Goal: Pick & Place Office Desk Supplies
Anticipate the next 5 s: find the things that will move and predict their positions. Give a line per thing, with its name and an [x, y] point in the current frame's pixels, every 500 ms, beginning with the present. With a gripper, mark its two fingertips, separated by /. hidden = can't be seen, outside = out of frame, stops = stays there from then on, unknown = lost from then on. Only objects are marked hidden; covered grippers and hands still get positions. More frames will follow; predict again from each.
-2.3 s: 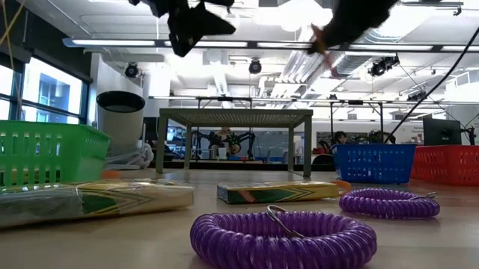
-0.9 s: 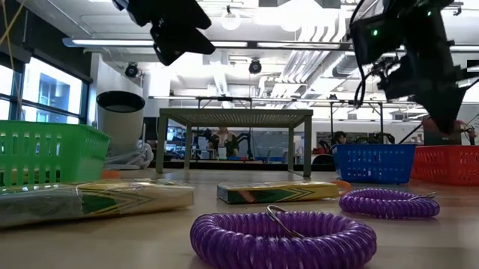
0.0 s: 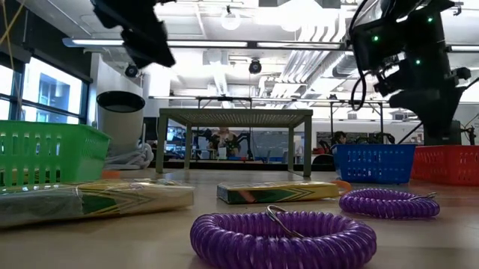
robot's left gripper: [175, 54]/[167, 32] [75, 59]/[67, 41] outside outside outside outside outside outside outside outside [159, 18]/[159, 18]
robot's right gripper: [439, 135]/[447, 128] [394, 110]/[405, 106] [330, 55]/[336, 58] outside outside outside outside outside outside outside outside/[259, 3]

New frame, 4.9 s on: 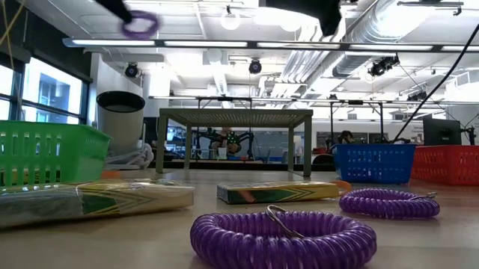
purple coil keychain: [140, 25] [187, 14] [209, 10] [216, 12] [222, 17] [236, 39] [323, 67] [369, 109] [376, 134] hidden hidden
robot's left gripper: [137, 16]/[137, 16] [194, 5]/[194, 5] [201, 1]/[201, 1] [210, 0]/[210, 0] [215, 4]/[215, 4] [221, 3]/[224, 4] [216, 15]/[213, 14] [209, 30]/[200, 24] [204, 31]/[193, 22] [192, 39]/[180, 30] [223, 37]/[221, 23]
robot's right gripper: outside/[265, 1] [237, 10]/[243, 29] outside/[227, 14] [221, 2]/[226, 21] [223, 20]/[224, 20] [233, 44]/[233, 44] [330, 59]/[330, 59] [376, 114]/[376, 114] [373, 139]/[374, 139] [356, 125]/[366, 125] [332, 34]/[338, 44]

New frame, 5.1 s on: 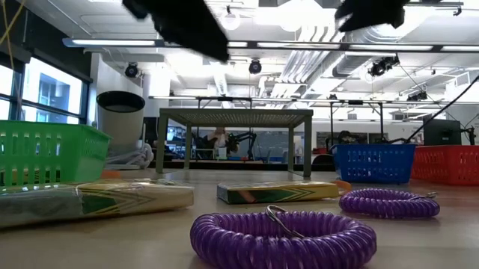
yellow and green crayon box: [277, 192] [277, 192] [277, 192] [277, 192] [277, 192] [277, 192] [277, 192] [276, 191] [264, 188] [213, 90] [102, 42]
orange rubber band: [327, 187] [327, 187] [327, 187] [327, 187] [327, 187] [327, 187] [327, 187] [328, 186] [324, 184] [315, 187] [314, 188]
robot's left gripper: [231, 52]/[231, 41] [263, 103]/[272, 97] [263, 115]/[278, 104] [257, 120]/[275, 106] [259, 148]/[284, 141] [261, 176]/[287, 185] [258, 193]/[284, 208] [261, 199]/[275, 208] [261, 184]/[271, 190] [230, 86]/[238, 73] [104, 55]/[113, 38]
robot's right gripper: [332, 21]/[337, 32] [332, 1]/[336, 15] outside outside stops

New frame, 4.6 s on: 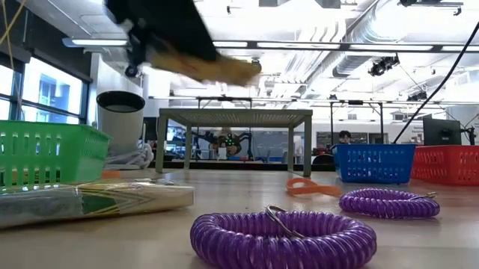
yellow and green crayon box: [202, 66] [87, 47] [40, 76] [38, 124] [39, 166] stops
robot's left gripper: [209, 67]/[216, 50] [78, 62]/[91, 48] [44, 81]/[66, 72] [48, 99]/[69, 95] [47, 101]/[78, 96] [87, 70]/[105, 63] [101, 97]/[110, 98] [91, 138]/[101, 140] [92, 151]/[105, 151] [103, 152]/[117, 152] [89, 166]/[103, 167]
robot's right gripper: outside outside outside outside outside outside outside/[330, 12] [326, 1]/[327, 17] outside/[326, 14] stops

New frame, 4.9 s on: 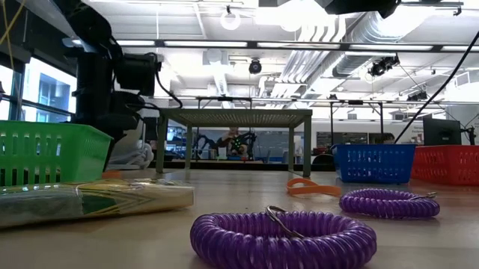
orange rubber band: [105, 175] [105, 175] [105, 175] [105, 175] [105, 175] [107, 161] [112, 128] [189, 37] [226, 50] stops
robot's left gripper: [89, 165]/[103, 166] [90, 166]/[105, 167] [90, 166]/[107, 168] [89, 172]/[99, 174] [91, 173]/[95, 173] [98, 167]/[98, 167] [120, 114]/[120, 114] [197, 24]/[197, 24] [232, 26]/[232, 26] [233, 31]/[233, 31] [232, 33]/[232, 33]
robot's right gripper: outside/[325, 12] outside/[325, 12] outside/[325, 12] outside/[324, 11] outside/[324, 11] outside/[324, 11] outside/[324, 11] outside [254, 32]/[262, 47] [228, 26]/[235, 38] [224, 36]/[234, 51]

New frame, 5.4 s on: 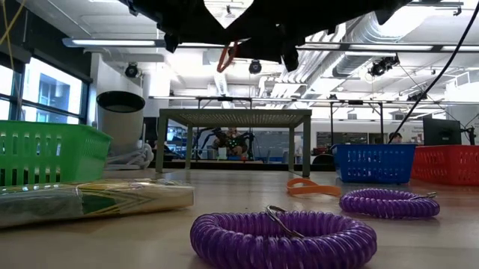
orange rubber band: [228, 52] [228, 52] [228, 52] [253, 79] [341, 66] [379, 84] [418, 102] [457, 120] hidden hidden hidden
robot's left gripper: [232, 33]/[232, 33] [233, 32]/[233, 32] [231, 29]/[232, 26] [227, 19]/[229, 5] [206, 35]/[205, 17] [182, 38]/[178, 16] [164, 40]/[156, 15] [139, 37]/[129, 10] [122, 35]/[106, 6] [113, 32]/[94, 2] [123, 30]/[108, 1]
robot's right gripper: [220, 41]/[227, 54] [222, 50]/[222, 50] [223, 52]/[223, 52] [241, 68]/[241, 68] [333, 61]/[333, 61] [423, 93]/[423, 93] [449, 103]/[449, 103] [458, 121]/[458, 121] [456, 128]/[459, 126] [449, 114]/[460, 107] outside

